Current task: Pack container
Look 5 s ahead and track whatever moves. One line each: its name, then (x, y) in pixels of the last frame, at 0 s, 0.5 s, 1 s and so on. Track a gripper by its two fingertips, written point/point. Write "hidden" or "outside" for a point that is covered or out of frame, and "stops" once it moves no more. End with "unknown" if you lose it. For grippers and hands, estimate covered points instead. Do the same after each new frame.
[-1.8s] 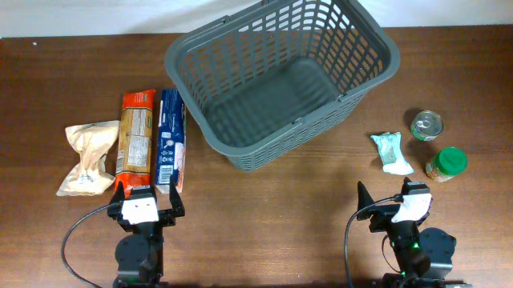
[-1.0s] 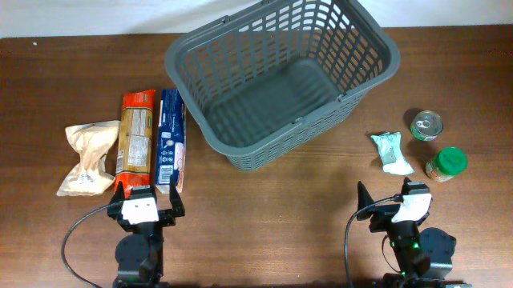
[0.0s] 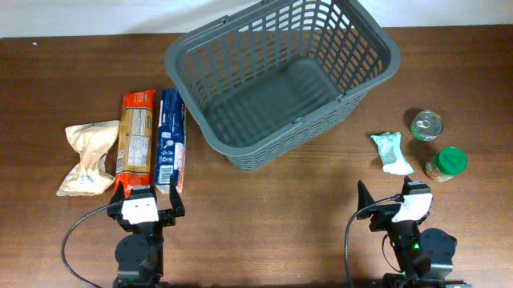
grey plastic basket: (282, 82) (282, 82) (282, 82) (282, 82) (282, 82) (282, 82) (282, 82) (281, 83) (281, 79) (282, 73) (283, 67)
robot's left gripper: (126, 183)/(169, 177) (102, 170)/(150, 162) (82, 125)/(128, 116) (103, 132)/(141, 122) (108, 136)/(145, 126) stops
robot's right gripper: (362, 182)/(402, 178) (372, 175)/(411, 178) (427, 80)/(485, 84) (386, 27)/(429, 33) (365, 34)/(401, 33) (366, 31)/(392, 30) (359, 42)/(378, 41) (368, 56)/(377, 56) (372, 70)/(379, 71) (373, 78)/(379, 81) (369, 81)/(376, 84)

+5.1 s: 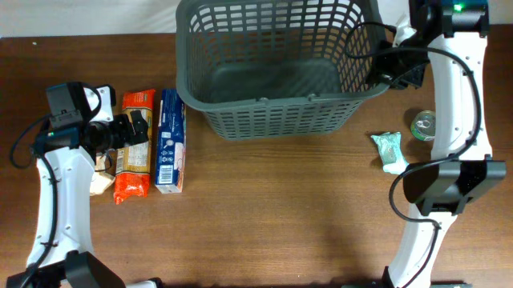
blue tissue multipack: (171, 141) (171, 141) (171, 141) (171, 141) (171, 141) (168, 141) (163, 132) (201, 89) (269, 27) (291, 28) (285, 56)
robot's left gripper: (108, 136)/(145, 126) (108, 136)/(145, 126) (108, 136)/(145, 126) (108, 126)/(145, 117) (145, 134)/(178, 130) (149, 157)/(179, 158) (163, 162)/(167, 162) (115, 61)/(122, 61) outside (258, 35)/(259, 41) (251, 34)/(265, 62)
robot's right gripper: (368, 82)/(375, 85) (366, 82)/(375, 86) (374, 45)/(404, 53) (506, 22)/outside outside outside stops

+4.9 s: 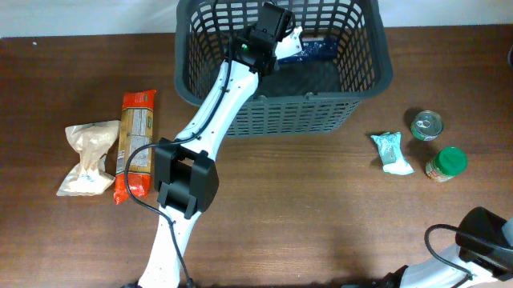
blue tissue multipack: (287, 53) (277, 70) stops
orange spaghetti packet: (135, 146) hidden (135, 146) (135, 146) (134, 144) (128, 135) (175, 105) (234, 70) (281, 49) (274, 81) (274, 97)
robot's left gripper: (253, 33)/(264, 61) outside/(232, 21) (66, 86)/(115, 88) (112, 134)/(147, 133) (128, 140)/(152, 139) (137, 137)/(138, 137) outside outside (284, 57)/(284, 59) (280, 81)/(281, 83) (268, 34)/(286, 72)

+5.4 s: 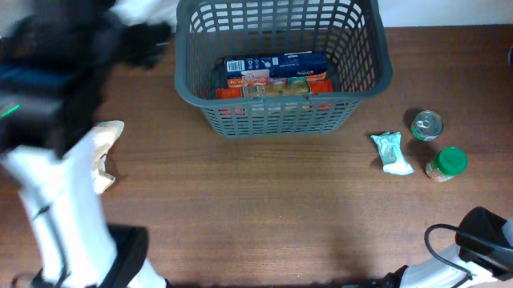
beige pouch: (90, 158) (90, 158) (90, 158) (92, 159) (83, 110) (143, 26) (285, 30) (302, 65) (302, 86) (300, 95) (299, 102)
robot's left gripper: outside/(148, 22) (68, 134)/(110, 135) (68, 154)/(102, 149) (96, 163)/(103, 162) (85, 122)/(85, 122) outside (285, 19)/(285, 19) (302, 67)/(302, 67) (299, 68)/(301, 73) (289, 39)/(308, 74) outside

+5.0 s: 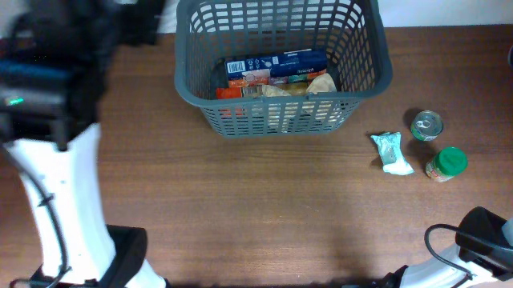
robot's left gripper: outside (41, 62)/(95, 60) (50, 73)/(102, 69) stops
robot's right gripper: outside outside (457, 116)/(496, 141) (425, 150)/(461, 171) (429, 147)/(464, 168) (428, 147)/(464, 168) (433, 151)/(468, 173) (427, 158)/(460, 181) (426, 153)/(457, 175) (431, 158)/(450, 172) (438, 153)/(457, 168)

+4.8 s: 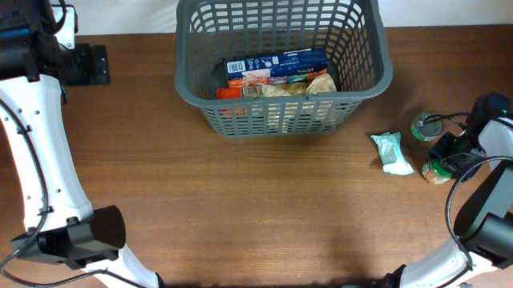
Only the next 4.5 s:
green-lidded jar: (441, 168) hidden hidden (336, 38) (330, 76) (330, 100) (332, 106) stops
robot's right gripper: (431, 161)/(449, 175) (473, 96)/(497, 113) (372, 30)/(403, 29) (319, 38)/(344, 33) (323, 69)/(347, 64) (318, 58)/(359, 50) (476, 6)/outside (468, 81)/(506, 105) (422, 107)/(453, 127) (414, 106)/(446, 123)

